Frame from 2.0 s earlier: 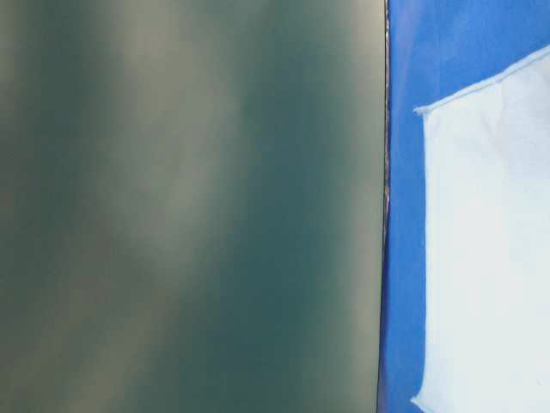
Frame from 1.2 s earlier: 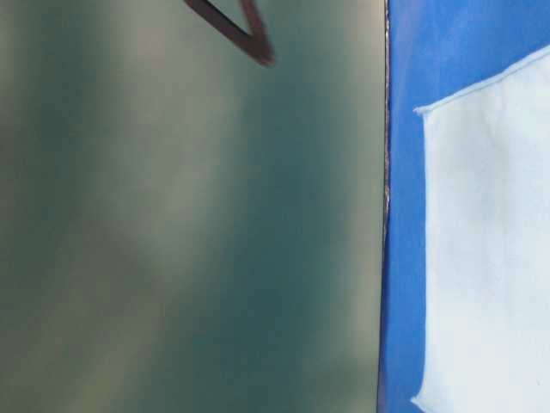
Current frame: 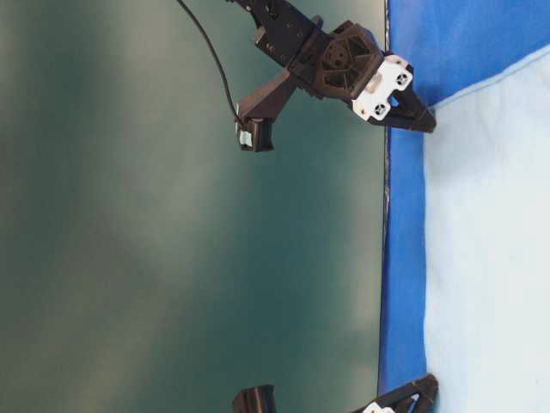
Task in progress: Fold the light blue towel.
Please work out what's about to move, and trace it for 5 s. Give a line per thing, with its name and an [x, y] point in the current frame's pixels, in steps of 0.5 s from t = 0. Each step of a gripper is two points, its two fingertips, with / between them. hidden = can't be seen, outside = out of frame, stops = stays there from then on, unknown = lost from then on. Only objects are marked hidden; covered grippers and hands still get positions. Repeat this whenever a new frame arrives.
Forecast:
light blue towel: [490, 245] [484, 247] [474, 248] [494, 243] [516, 234] [519, 232] [519, 232] [519, 232] [520, 234] [519, 234] [516, 231]
left gripper: [435, 384]/[431, 377] [414, 387]/[412, 381] [394, 390]/[391, 384] outside outside outside outside outside outside outside outside
right gripper: [434, 125]/[431, 131] [422, 122]/[418, 128] [402, 122]/[399, 128] [434, 101]/[430, 108] [526, 65]/[520, 75] [545, 57]/[539, 68] [536, 66]/[530, 77] [510, 85]/[504, 95] [508, 94]/[502, 103] [506, 94]/[501, 103] [487, 94]/[481, 103]

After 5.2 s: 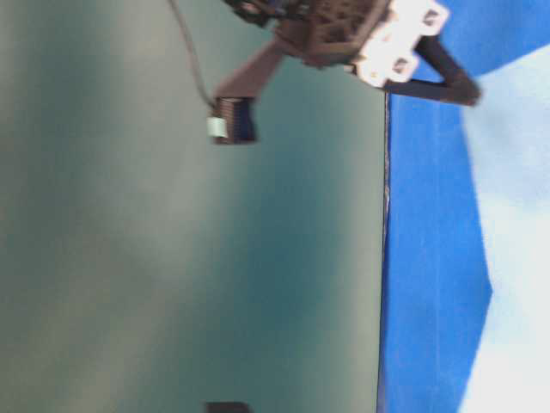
light blue towel: [515, 231] [441, 237] [413, 236] [392, 257] [396, 200] [408, 119] [435, 118] [462, 119] [486, 121] [484, 138] [490, 152]
left gripper: outside outside outside [300, 367]/[292, 357] [301, 237]/[291, 226] [302, 68]/[290, 55] [381, 95]/[369, 82] [462, 129]/[450, 117] [532, 160]/[520, 149] [546, 223]/[540, 182] [488, 305]/[446, 263]
right gripper: [480, 94]/[474, 103] [346, 87]/[341, 95] [314, 84]/[309, 92] [281, 116]/[277, 123] [271, 133]/[267, 139] [268, 144]/[265, 149] [296, 152]/[292, 157] [325, 160]/[321, 165] [350, 167]/[345, 173] [356, 169]/[351, 176] [329, 138]/[323, 144]

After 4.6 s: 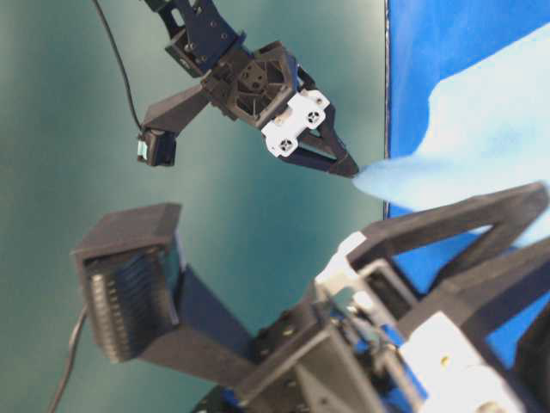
light blue towel: [483, 143] [492, 155] [492, 155] [492, 155] [492, 155] [492, 155] [492, 155] [488, 155] [475, 155] [469, 153] [488, 151]
left gripper: [548, 241]/[545, 191] [469, 325]/[416, 284] [396, 340]/[358, 309] [322, 354]/[301, 334] [337, 313]/[325, 301] [410, 236]/[403, 231] [447, 227]/[443, 221] [441, 230]/[437, 224] [410, 227]/[406, 221] [401, 232]/[396, 226] [465, 256]/[456, 249]
right gripper: [357, 169]/[352, 176] [321, 129]/[315, 135] [311, 80]/[305, 85] [302, 31]/[295, 36] [343, 47]/[337, 53] [419, 106]/[414, 113] [449, 103]/[444, 112] [442, 105]/[437, 112] [414, 98]/[409, 105] [404, 92]/[400, 100] [449, 67]/[444, 76]

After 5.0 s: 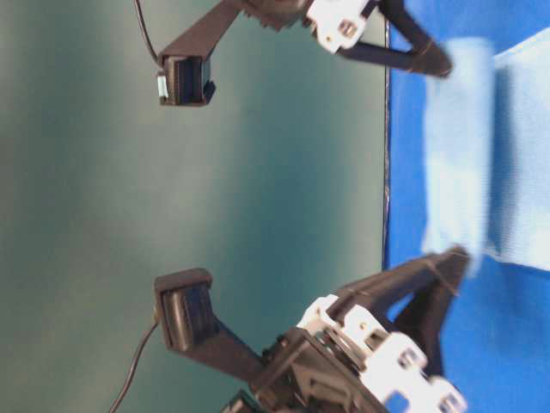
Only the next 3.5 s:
light blue towel: [488, 151] [506, 147] [520, 145] stops
left gripper: [467, 256]/[458, 250] [513, 266]/[509, 258] [540, 278]/[534, 266] [489, 301]/[449, 277] outside outside outside outside
right gripper: [450, 66]/[445, 75] [496, 51]/[489, 62] [523, 36]/[514, 48] [475, 20]/[455, 32] outside outside outside outside

